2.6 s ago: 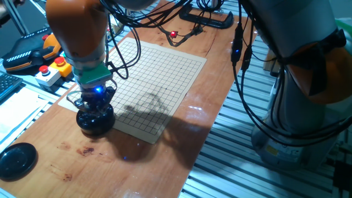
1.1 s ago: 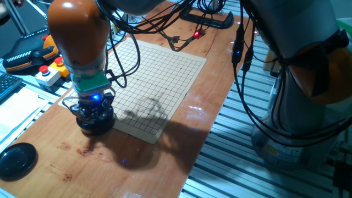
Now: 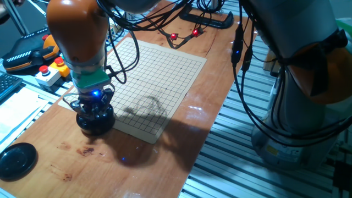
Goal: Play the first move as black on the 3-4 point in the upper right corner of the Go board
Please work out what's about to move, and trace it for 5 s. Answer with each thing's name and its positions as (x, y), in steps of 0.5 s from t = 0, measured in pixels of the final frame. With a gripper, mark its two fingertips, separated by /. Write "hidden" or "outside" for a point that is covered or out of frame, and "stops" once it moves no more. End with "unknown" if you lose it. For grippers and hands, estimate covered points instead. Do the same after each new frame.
gripper: (93, 115)/(98, 113) (92, 118)/(97, 116) (92, 120)/(98, 117) (93, 119)/(99, 116) (93, 121)/(98, 119) (93, 122)/(98, 120) (96, 117)/(97, 117) (98, 111)/(98, 111) (99, 110)/(99, 110) (100, 108)/(100, 108) (101, 106)/(101, 106)

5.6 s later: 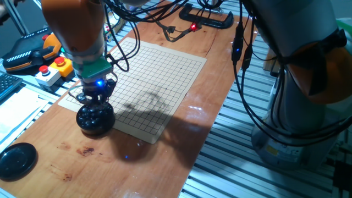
gripper: (101, 105)/(101, 105) (99, 110)/(101, 109) (95, 114)/(105, 109) (96, 116)/(105, 111) (97, 117)/(106, 112) (98, 117)/(106, 113) (97, 117)/(106, 112) (99, 116)/(104, 113) (100, 115)/(103, 113) stops

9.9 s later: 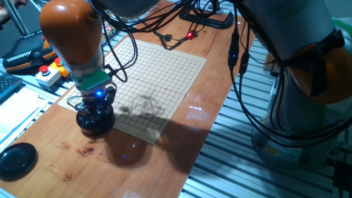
black Go stone: (98, 118) (98, 118) (98, 118) (98, 118) (98, 117) (98, 115) (98, 113) (97, 111) stops
gripper: (97, 115)/(104, 112) (98, 116)/(103, 113) (99, 115)/(102, 113) (100, 114)/(101, 114) (101, 113)/(101, 113) (100, 110)/(100, 110) (99, 110)/(100, 110) stops

